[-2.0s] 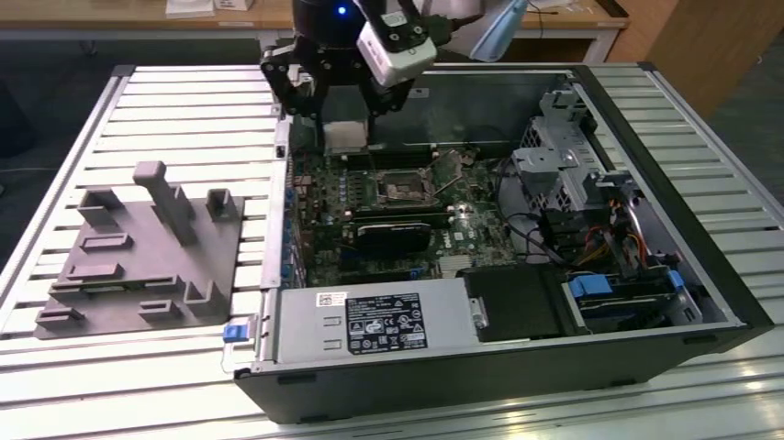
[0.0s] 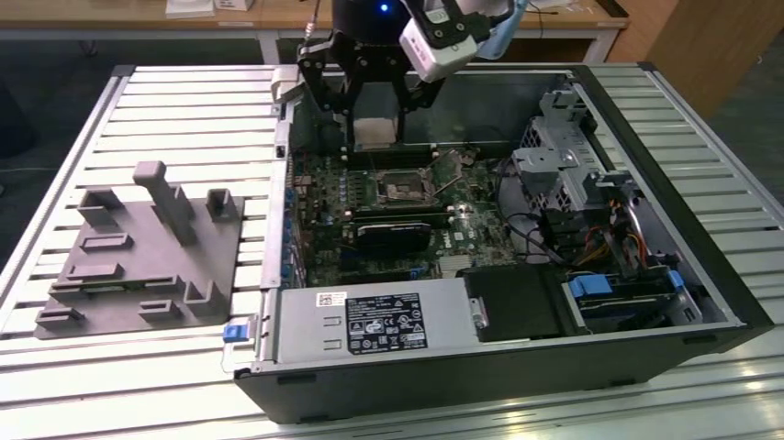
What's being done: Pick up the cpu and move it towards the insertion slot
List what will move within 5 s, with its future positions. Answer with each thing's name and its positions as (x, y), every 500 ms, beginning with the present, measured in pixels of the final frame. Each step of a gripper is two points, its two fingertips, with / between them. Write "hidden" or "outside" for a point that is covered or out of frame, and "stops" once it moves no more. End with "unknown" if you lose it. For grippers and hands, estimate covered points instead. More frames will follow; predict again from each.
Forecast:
silver square CPU: (375, 131) (375, 128) (377, 126) (379, 124) (382, 123) (384, 121) (387, 119) (390, 117) (392, 114) stops
gripper: (395, 138)/(354, 139) (395, 134)/(354, 135) (396, 131)/(356, 133) (400, 130)/(360, 131) (402, 128)/(362, 130) (405, 126)/(365, 128) (407, 124)/(367, 126) (409, 122)/(370, 123) (412, 120)/(372, 121) stops

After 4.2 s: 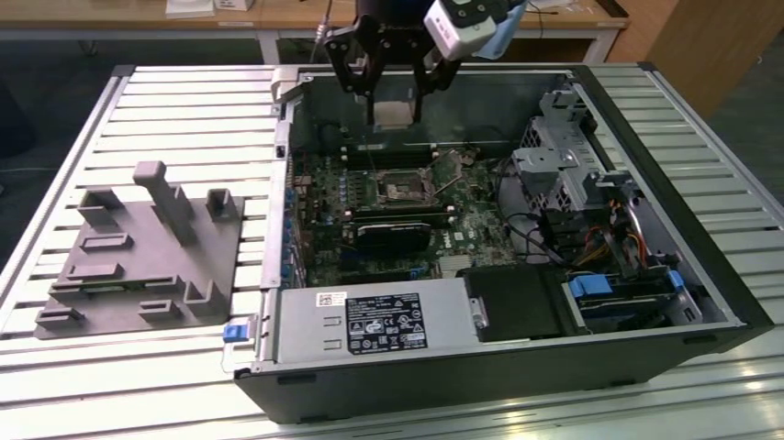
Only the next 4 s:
silver square CPU: (393, 114) (395, 111) (396, 109) (398, 107) (400, 105) (402, 104) (404, 102) stops
gripper: (412, 119)/(373, 120) (414, 117)/(376, 118) (416, 115)/(377, 116) (417, 113)/(379, 114) (419, 111)/(380, 112) (420, 109)/(382, 110) (422, 107)/(385, 108) stops

